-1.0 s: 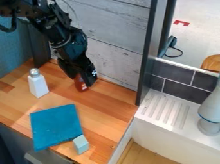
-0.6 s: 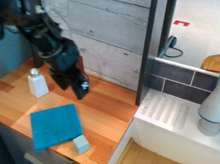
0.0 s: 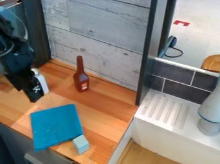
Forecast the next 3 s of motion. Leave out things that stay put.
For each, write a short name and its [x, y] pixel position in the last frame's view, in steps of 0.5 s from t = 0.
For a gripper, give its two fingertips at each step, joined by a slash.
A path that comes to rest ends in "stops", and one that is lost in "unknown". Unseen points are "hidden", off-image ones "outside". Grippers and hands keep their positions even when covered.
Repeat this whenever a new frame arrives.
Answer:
blue cloth: [56, 127] [57, 127] [62, 126] [77, 117] [95, 107] [104, 102] [104, 108]
black robot gripper: [19, 91]/[33, 102] [47, 115]/[62, 124] [53, 116]/[67, 127] [67, 110]/[82, 120] [84, 100]/[100, 109] [94, 95]/[109, 103] [75, 81]/[93, 88]

